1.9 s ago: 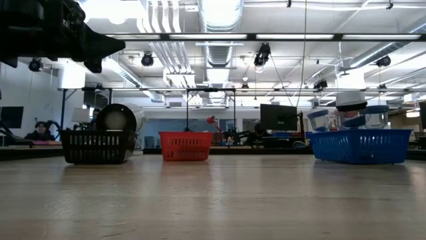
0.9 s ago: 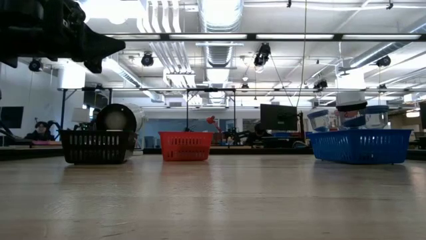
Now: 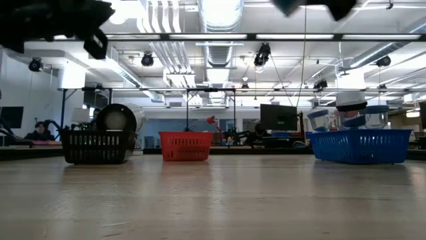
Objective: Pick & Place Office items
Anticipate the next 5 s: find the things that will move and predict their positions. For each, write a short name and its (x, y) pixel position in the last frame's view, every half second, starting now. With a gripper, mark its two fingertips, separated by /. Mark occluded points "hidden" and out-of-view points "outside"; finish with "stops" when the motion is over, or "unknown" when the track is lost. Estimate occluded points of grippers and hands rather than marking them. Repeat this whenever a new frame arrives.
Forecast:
small white and light blue item: hidden hidden (216, 6) (216, 3) (217, 6) (217, 8) (217, 9) (217, 10) (217, 10) (202, 7) hidden
robot's left gripper: (116, 15)/(113, 11) outside (169, 4)/outside (205, 2)/(205, 9) (209, 0)/(213, 11) outside/(213, 8) outside/(220, 14) outside/(219, 11) outside/(217, 11) outside/(205, 4) outside
robot's right gripper: outside/(285, 3) outside outside/(217, 7) outside/(218, 4) outside/(219, 9) outside/(219, 9) (219, 0)/(219, 10) outside/(219, 10) outside/(219, 9) outside/(222, 1) (274, 3)/(270, 12)

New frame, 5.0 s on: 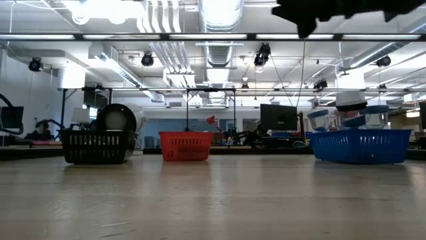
small white and light blue item: hidden (109, 25) (108, 42) (106, 60) (104, 85) (101, 115) (100, 125) (100, 127) (91, 131) stops
robot's left gripper: outside (111, 21)/(106, 18) (106, 35)/(102, 31) (113, 25)/(110, 22) (110, 80)/(107, 80) (102, 123)/(99, 125) (102, 124)/(99, 127) (102, 127)/(99, 129) (108, 119)/(100, 121) (120, 32)/(113, 26) (100, 50)/(100, 50)
robot's right gripper: (274, 3)/(270, 12) (313, 36)/(313, 36) (317, 44)/(317, 44) (318, 37)/(318, 37) (318, 37)/(318, 37) (315, 41)/(315, 41) (315, 43)/(315, 43) (315, 43)/(315, 43) (314, 47)/(314, 47) (315, 48)/(315, 48) (319, 34)/(319, 34)

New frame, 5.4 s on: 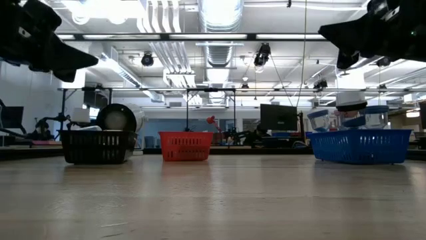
robot's left gripper: (97, 59)/(97, 59) (99, 58)/(99, 57) (99, 58)/(99, 57) (101, 50)/(100, 49) (101, 47)/(101, 47) (102, 47)/(101, 47) (102, 48)/(101, 47) stops
robot's right gripper: (319, 30)/(319, 30) outside outside outside outside outside outside outside outside outside outside/(258, 2)

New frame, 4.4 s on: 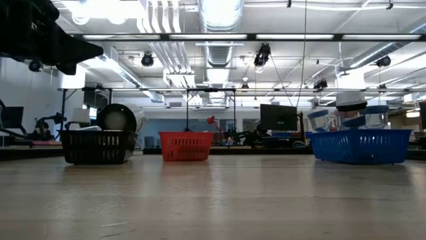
white power adapter: hidden (268, 1) (278, 6) (296, 15) (314, 24) (317, 30) (315, 36) (314, 45) (313, 52) (293, 24) (258, 3)
robot's left gripper: (103, 50)/(102, 50) (102, 51)/(102, 51) (102, 51)/(102, 50) (102, 51)/(102, 49) (103, 51)/(102, 50) (103, 50)/(103, 50) (103, 52)/(103, 51) (102, 55)/(102, 54) (100, 66)/(100, 66) (102, 43)/(102, 42) (105, 9)/(103, 5)
robot's right gripper: outside (335, 19)/(297, 40) outside outside (309, 13)/(302, 26) (312, 20)/(305, 34) (309, 27)/(304, 40) (306, 34)/(303, 46) (309, 54)/(307, 64) (282, 24)/(282, 34) outside

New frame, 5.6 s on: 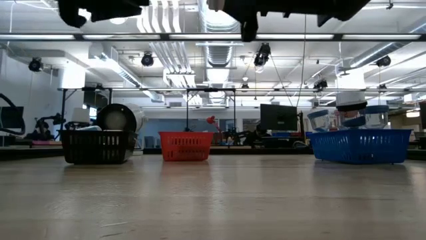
small white and light blue item: (89, 131) (89, 131) (89, 131) (89, 131) (89, 131) (89, 131) (89, 131) (89, 131) (89, 131) (85, 131) (75, 129)
white power adapter: (216, 1) hidden hidden hidden hidden hidden hidden (117, 37) (110, 76) (104, 120) (108, 127)
robot's left gripper: (147, 2)/(139, 11) outside outside outside outside outside outside (130, 18)/(126, 11) (109, 98)/(106, 95) (105, 122)/(104, 121) (103, 135)/(102, 136)
robot's right gripper: outside outside outside outside outside outside outside outside (308, 16)/(307, 16) (308, 27)/(308, 28) (308, 27)/(308, 27)

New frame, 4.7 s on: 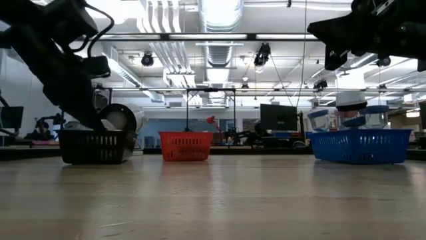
small white and light blue item: (79, 129) (73, 129) (67, 129) stops
white power adapter: (105, 129) (109, 126) (111, 137) stops
robot's left gripper: (103, 131)/(103, 131) (110, 125)/(107, 125) (127, 42)/(114, 28) outside (101, 28)/(101, 28) (104, 55)/(104, 55) stops
robot's right gripper: (308, 27)/(308, 28) (308, 27)/(308, 28) (309, 30)/(309, 31) (308, 44)/(308, 45) (314, 51)/(314, 51) (314, 53)/(314, 53) stops

